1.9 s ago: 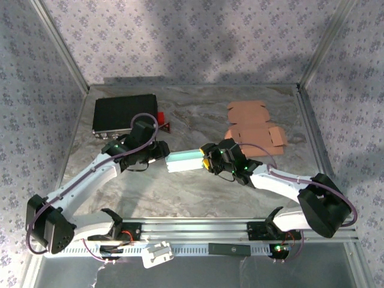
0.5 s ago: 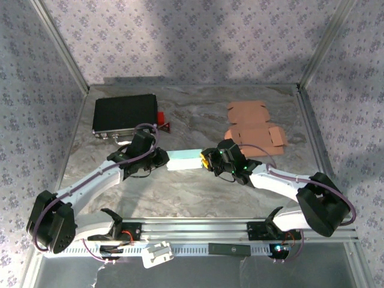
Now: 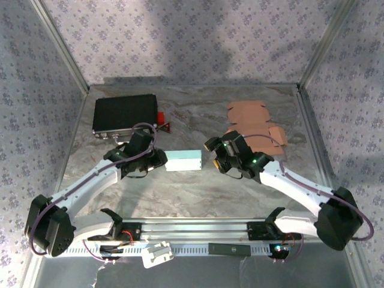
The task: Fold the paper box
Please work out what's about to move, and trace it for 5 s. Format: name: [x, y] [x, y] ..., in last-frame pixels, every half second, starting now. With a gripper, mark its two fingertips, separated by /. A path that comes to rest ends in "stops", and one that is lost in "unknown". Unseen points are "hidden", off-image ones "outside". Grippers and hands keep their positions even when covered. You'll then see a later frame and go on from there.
light teal paper box: [183, 160] [182, 161] [182, 161] [176, 161] [170, 165] [171, 166] [163, 169] [142, 171] [131, 171] [130, 172] hidden
robot's left gripper: [158, 163]/[165, 160] [149, 154]/[155, 151] [139, 159]/[146, 156] [138, 160]/[144, 157] [140, 161]/[146, 158] [146, 169]/[152, 167] [147, 169]/[153, 167] [143, 171]/[149, 169] [144, 171]/[150, 169] [187, 156]/[195, 155] [225, 159]/[232, 154]
robot's right gripper: [207, 147]/[214, 161] [190, 145]/[197, 166] [180, 150]/[185, 166] [178, 159]/[182, 168] [174, 158]/[187, 171] [179, 149]/[193, 149] [174, 161]/[184, 160] [150, 164]/[158, 166] [158, 156]/[168, 159] [251, 144]/[259, 153] [271, 146]/[276, 157]

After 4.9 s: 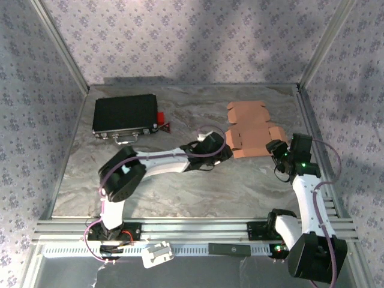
orange cardboard box blank: [253, 130] [253, 130] [252, 130] [252, 128] [248, 125] [230, 128] [222, 130] [221, 131] [221, 132] [221, 132] [230, 127]
robot's left gripper: [221, 156]/[229, 152] [235, 151]/[238, 145] [236, 149]/[238, 144] [232, 148]/[234, 143] [231, 139]/[231, 139] [208, 147]/[208, 147] [203, 147]/[203, 147] [204, 146]/[204, 146] [204, 147]/[204, 147] [204, 147]/[204, 147] [196, 143]/[199, 133]
robot's right gripper: [269, 146]/[274, 157] [274, 145]/[279, 156] [274, 145]/[278, 156] [274, 144]/[278, 155] [274, 144]/[278, 155] [262, 148]/[267, 158] [228, 166]/[235, 177] [228, 150]/[231, 160] [228, 147]/[229, 154] [227, 144]/[227, 147] [230, 128]/[230, 128]

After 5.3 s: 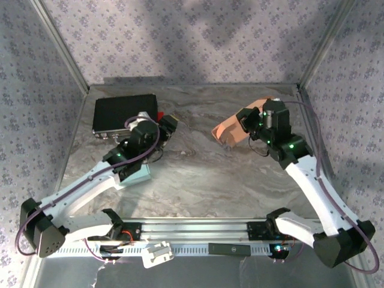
orange cardboard box blank: [244, 122] [226, 137] [208, 152] [209, 156] [211, 158] [209, 154] [206, 149] [207, 149] [208, 149] stops
robot's left gripper: [168, 132]/[175, 120] [159, 146]/[167, 138] [161, 148]/[170, 142] [166, 153]/[172, 151] [172, 154]/[179, 152] [166, 148]/[171, 146] [158, 150]/[163, 149] [167, 146]/[170, 146] [175, 147]/[179, 148] [177, 152]/[182, 153] [179, 153]/[185, 154]
robot's right gripper: [237, 114]/[238, 114] [218, 124]/[219, 125] [201, 127]/[201, 127] [201, 130]/[201, 131] [201, 133]/[201, 133] [203, 129]/[203, 130] [195, 130]/[195, 130] stops

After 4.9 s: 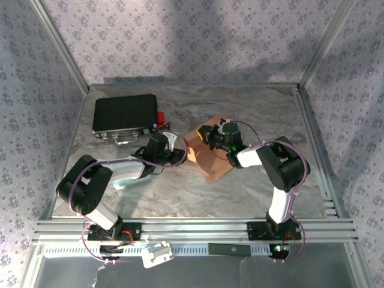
robot's left gripper: [180, 152]/[186, 154] [178, 150]/[185, 151] [178, 140]/[185, 140] [176, 143]/[184, 144] [178, 150]/[185, 151] [177, 152]/[185, 153] [177, 155]/[186, 156] [177, 154]/[188, 155] [182, 148]/[192, 149] [183, 149]/[190, 150] [183, 147]/[189, 147]

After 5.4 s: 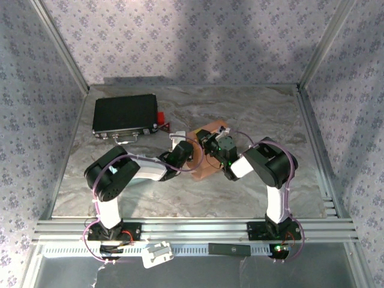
orange cardboard box blank: [207, 150] [207, 149] [205, 149] [198, 150] [197, 150] [196, 150] [197, 150] [198, 145] [196, 139] [195, 135] [193, 135]
robot's left gripper: [182, 146]/[188, 146] [183, 145]/[186, 144] [183, 144]/[184, 144] [174, 142]/[175, 141] [173, 136]/[174, 135] [174, 136]/[175, 136] [175, 136]/[176, 136] [175, 133]/[176, 133] [178, 118]/[178, 118] [180, 123]/[180, 123] [181, 121]/[182, 121]
robot's right gripper: [195, 132]/[195, 132] [196, 131]/[196, 131] [196, 131]/[196, 131] [209, 125]/[212, 134] [218, 112]/[225, 120] [208, 118]/[216, 126] [201, 118]/[208, 126] [221, 127]/[229, 135] [228, 121]/[232, 122] [225, 121]/[228, 120] [224, 123]/[227, 122]

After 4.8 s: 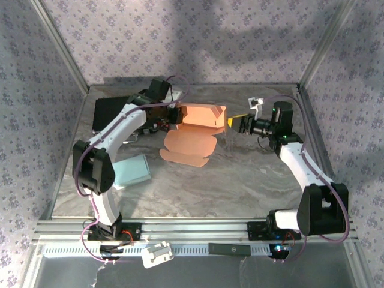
orange cardboard box blank: [194, 134] [193, 135] [191, 135] [192, 135] [194, 134] [197, 134] [199, 133] [200, 133] [201, 134] stops
robot's right gripper: [228, 120]/[232, 119] [220, 124]/[223, 122] [216, 125]/[219, 123] [211, 125]/[217, 122] [209, 122]/[217, 119] [215, 117]/[217, 117] [217, 116]/[220, 115] [220, 114]/[221, 114] [220, 114]/[221, 114] [213, 112]/[224, 111] [215, 120]/[224, 120]

